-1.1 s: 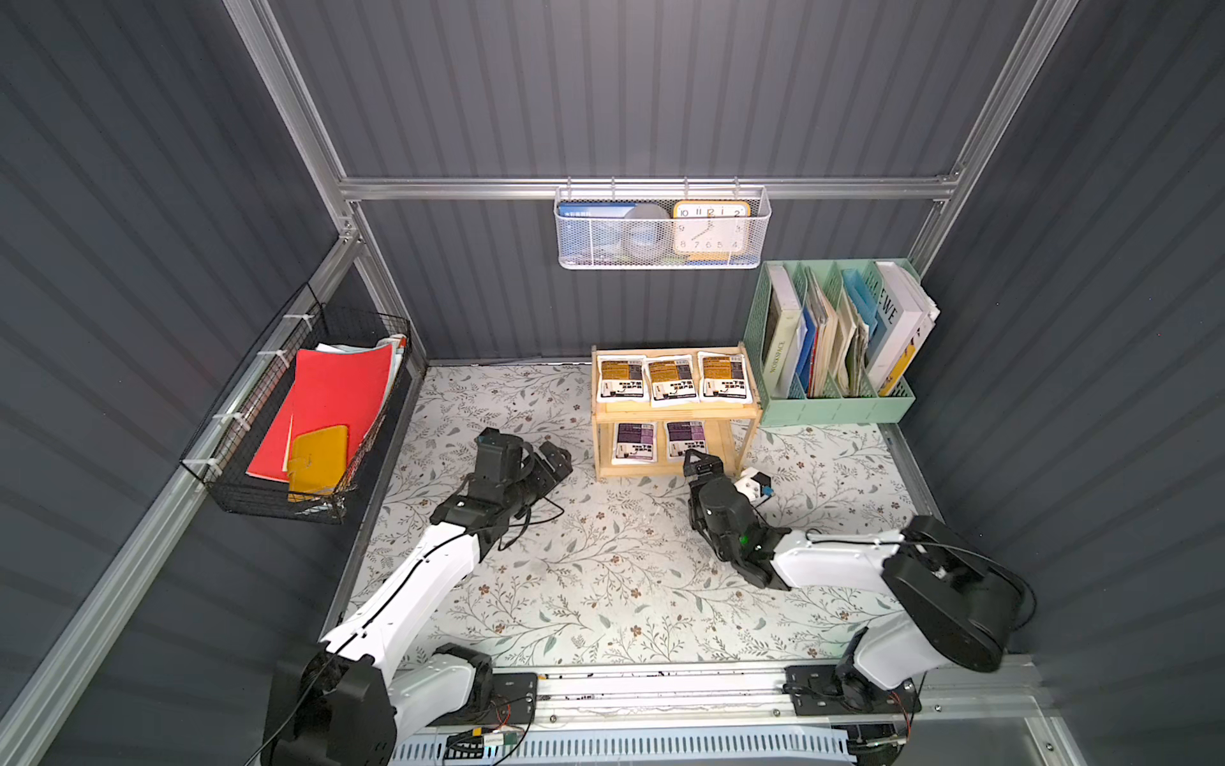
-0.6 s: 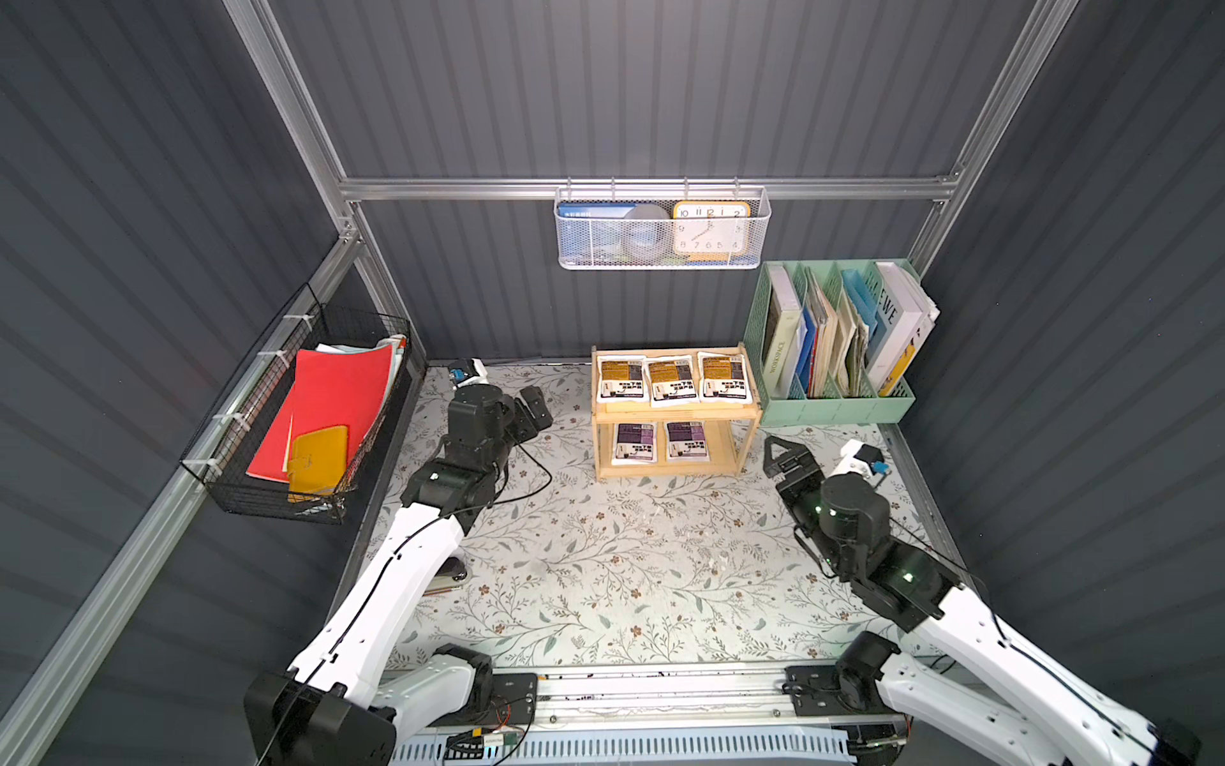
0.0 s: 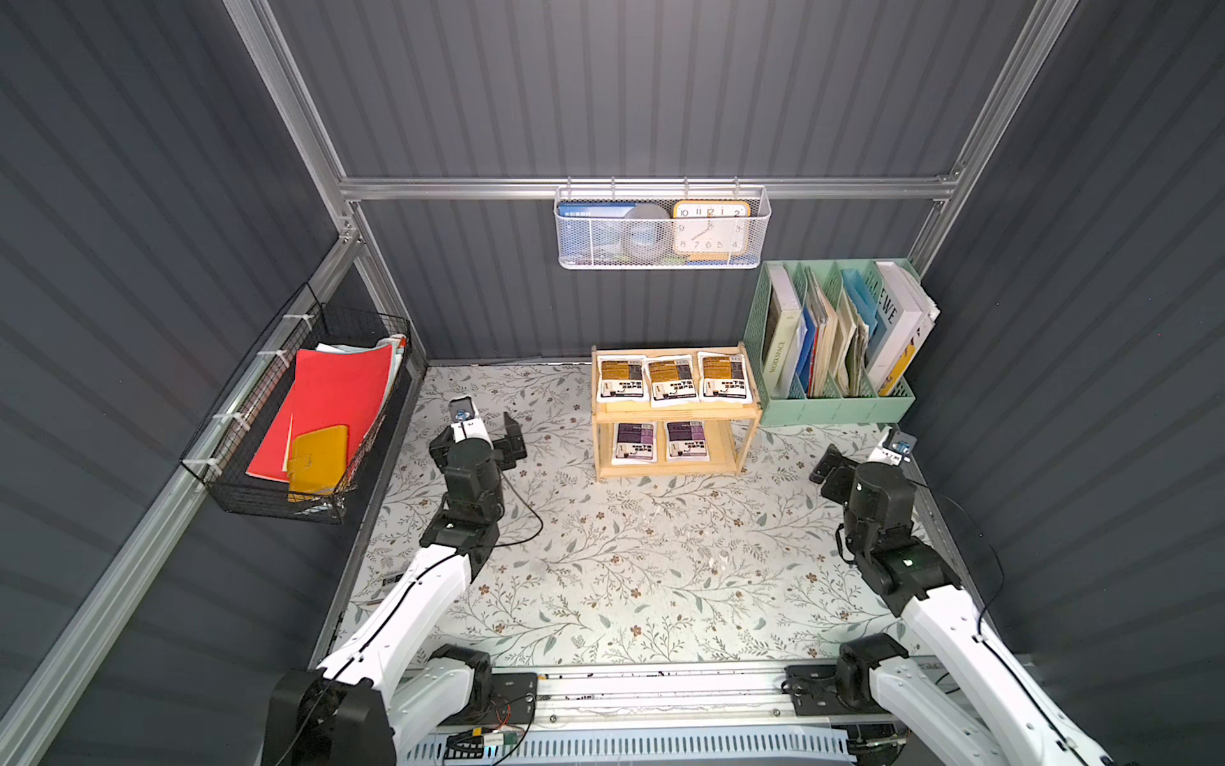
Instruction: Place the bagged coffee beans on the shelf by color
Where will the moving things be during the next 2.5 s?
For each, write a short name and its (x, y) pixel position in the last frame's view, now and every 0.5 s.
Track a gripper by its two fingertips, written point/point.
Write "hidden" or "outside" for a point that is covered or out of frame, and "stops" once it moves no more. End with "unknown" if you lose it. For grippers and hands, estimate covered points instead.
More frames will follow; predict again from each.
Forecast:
robot's right gripper: (830, 448)/(883, 468) (808, 467)/(856, 479) (788, 449)/(832, 454) stops

